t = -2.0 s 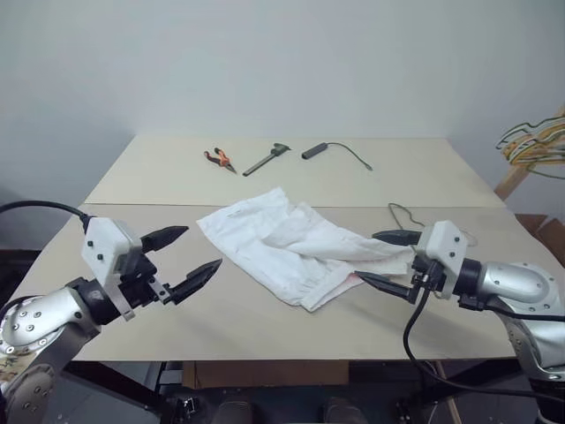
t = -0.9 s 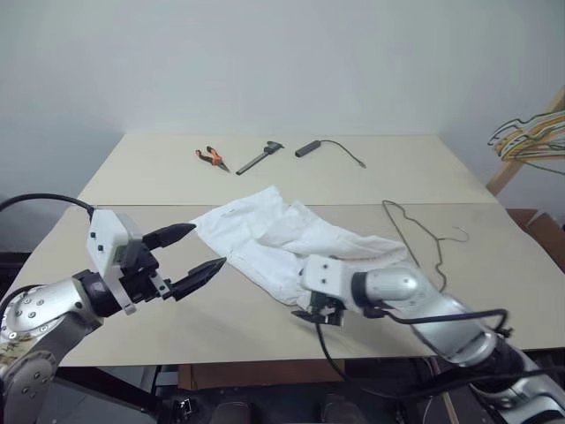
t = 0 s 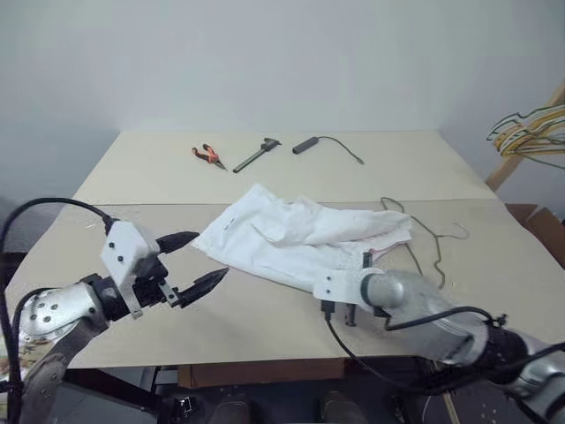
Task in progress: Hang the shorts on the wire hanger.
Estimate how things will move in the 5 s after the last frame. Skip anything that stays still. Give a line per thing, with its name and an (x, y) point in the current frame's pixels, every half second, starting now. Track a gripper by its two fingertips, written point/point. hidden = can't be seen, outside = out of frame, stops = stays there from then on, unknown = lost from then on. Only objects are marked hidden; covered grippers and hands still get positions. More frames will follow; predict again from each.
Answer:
white shorts: (298, 240) (300, 246) (299, 249) (293, 262) (275, 130) (287, 119) (281, 203) (275, 253) (279, 275) (283, 284) (286, 284)
green wire hanger: (424, 238) (416, 236) (409, 233) (397, 229) (400, 229) (407, 230) (401, 229) (400, 232) (395, 230) (396, 231) (402, 231)
left gripper: (200, 233)/(230, 268) (204, 251)/(209, 285) (213, 250)/(212, 260) (190, 270)/(188, 279) (181, 58)/(181, 64) (192, 108)/(192, 113) (217, 243)/(218, 250) (223, 325)/(225, 334) (232, 335)/(227, 366) (203, 271)/(198, 316) (236, 223)/(242, 264)
right gripper: (318, 284)/(316, 290) (344, 280)/(343, 286) (352, 271)/(351, 278) (357, 292)/(357, 299) (358, 79)/(356, 85) (367, 82)/(365, 87) (354, 187)/(355, 194) (350, 257)/(353, 263) (367, 270)/(371, 288) (405, 271)/(403, 305) (410, 248)/(406, 264)

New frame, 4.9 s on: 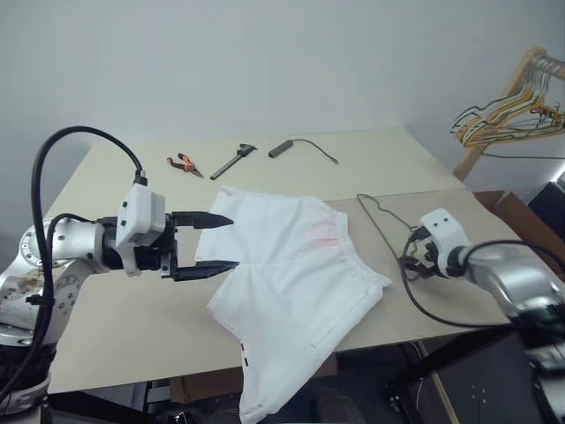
white shorts: (286, 284) (286, 284) (283, 284) (265, 287) (260, 288) (260, 288) (261, 288) (277, 284) (283, 284) stops
green wire hanger: (400, 231) (411, 231) (395, 163) (344, 168) (323, 168) (319, 163) (307, 199) (310, 220) (311, 223) (358, 226) (400, 241)
left gripper: (234, 222)/(240, 263) (242, 226)/(247, 268) (247, 170)/(264, 203) (259, 173)/(270, 199) (270, 202)/(277, 222) (269, 217)/(271, 224) (254, 231)/(254, 235) (251, 243)/(252, 246) (251, 246)/(252, 250) (230, 217)/(236, 243) (231, 217)/(235, 258)
right gripper: (410, 246)/(405, 264) (410, 255)/(408, 262) (414, 205)/(412, 209) (389, 185)/(388, 189) (375, 175)/(374, 180) (373, 170)/(372, 175) (371, 189)/(366, 226) (358, 214)/(359, 250) (354, 233)/(354, 243) (392, 261)/(390, 265) (418, 288)/(416, 292)

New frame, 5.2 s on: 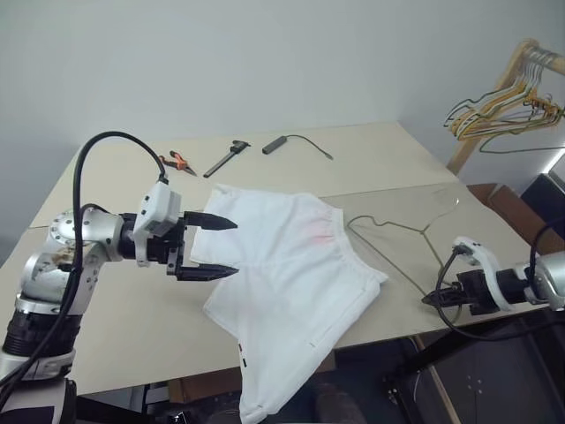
white shorts: (283, 284) (281, 287) (269, 291) (272, 290) (274, 289) (277, 287) (276, 279) (267, 284) (260, 291) stops
green wire hanger: (412, 250) (406, 268) (386, 254) (369, 250) (355, 242) (347, 226) (316, 184) (294, 200) (286, 205) (282, 206) (273, 199)
left gripper: (238, 226)/(239, 270) (238, 238)/(240, 284) (236, 243)/(236, 289) (236, 248)/(235, 295) (237, 247)/(236, 294) (232, 233)/(232, 281) (210, 161)/(215, 214) (229, 165)/(223, 211) (233, 189)/(239, 225) (234, 216)/(237, 222) (224, 218)/(227, 223)
right gripper: (423, 298)/(421, 301) (431, 328)/(430, 331) (407, 303)/(406, 307) (394, 297)/(393, 300) (379, 286)/(378, 290) (373, 263)/(372, 267) (359, 219)/(358, 223) (346, 226)/(344, 230) (343, 231)/(342, 235) (351, 225)/(347, 233) (377, 210)/(363, 235)

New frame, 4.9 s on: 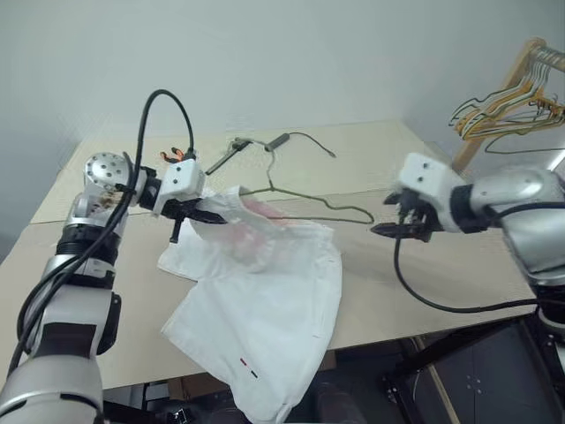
white shorts: (257, 291) (253, 289) (259, 291) (270, 291) (276, 291) (282, 290) (284, 291) (279, 291) stops
green wire hanger: (275, 201) (267, 191) (264, 198) (249, 217) (251, 228) (252, 240) (261, 235) (264, 234) (261, 232) (260, 234) (268, 241)
left gripper: (225, 218)/(228, 223) (221, 218)/(223, 223) (219, 226)/(221, 229) (206, 240)/(209, 243) (204, 245)/(207, 248) (202, 253)/(204, 256) (215, 253)/(217, 255) (217, 249)/(220, 253) (215, 250)/(217, 254) (194, 219)/(203, 256) (195, 225)/(196, 252)
right gripper: (383, 202)/(370, 230) (355, 238)/(335, 257) (309, 248)/(307, 252) (334, 234)/(331, 237) (341, 236)/(339, 238) (347, 234)/(344, 237) (351, 220)/(337, 244) (310, 181)/(296, 219) (257, 217)/(252, 224) (258, 223)/(256, 227) (267, 231)/(265, 235)

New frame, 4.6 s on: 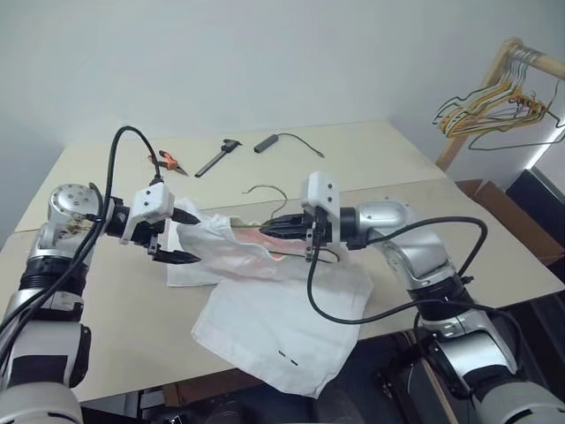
white shorts: (278, 291) (277, 291) (275, 291) (276, 291) (281, 288) (288, 279) (291, 276) (293, 274) (295, 272) stops
green wire hanger: (261, 237) (270, 241) (278, 246) (288, 247) (295, 232) (293, 211) (291, 206) (289, 202) (286, 200) (289, 199) (322, 201)
left gripper: (200, 222)/(200, 260) (194, 225)/(195, 251) (187, 229)/(190, 241) (183, 233)/(187, 238) (187, 234)/(191, 248) (194, 221)/(193, 256) (212, 222)/(213, 245) (230, 223)/(232, 233) (237, 225)/(239, 229) (240, 225)/(242, 230) (231, 176)/(247, 192)
right gripper: (261, 227)/(260, 231) (268, 232)/(266, 236) (275, 237)/(273, 241) (284, 237)/(283, 240) (292, 222)/(290, 225) (292, 198)/(289, 203) (298, 187)/(294, 199) (304, 177)/(298, 195) (340, 172)/(330, 196) (348, 215)/(343, 226) (361, 245)/(358, 249)

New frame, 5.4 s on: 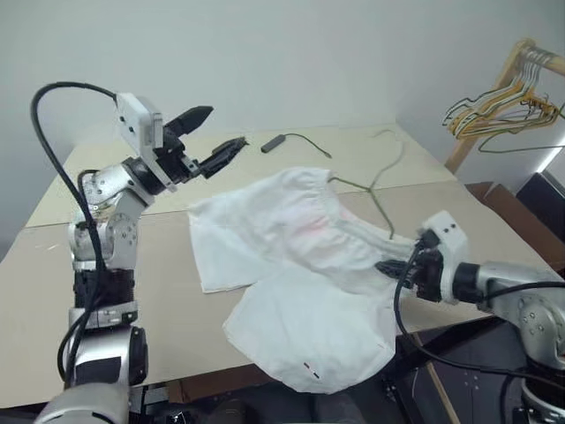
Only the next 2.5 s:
white shorts: (305, 269) (415, 255) (497, 254) (509, 262) (521, 271) (509, 269)
green wire hanger: (361, 202) (470, 208) hidden hidden hidden hidden
left gripper: (213, 108)/(246, 139) (312, 119)/(347, 153) (318, 121)/(352, 154) (314, 122)/(350, 155) (311, 123)/(346, 157) (267, 153)/(300, 183)
right gripper: (377, 262)/(374, 266) (475, 246)/(475, 252) (545, 214)/(549, 231) outside outside (531, 106)/(525, 146)

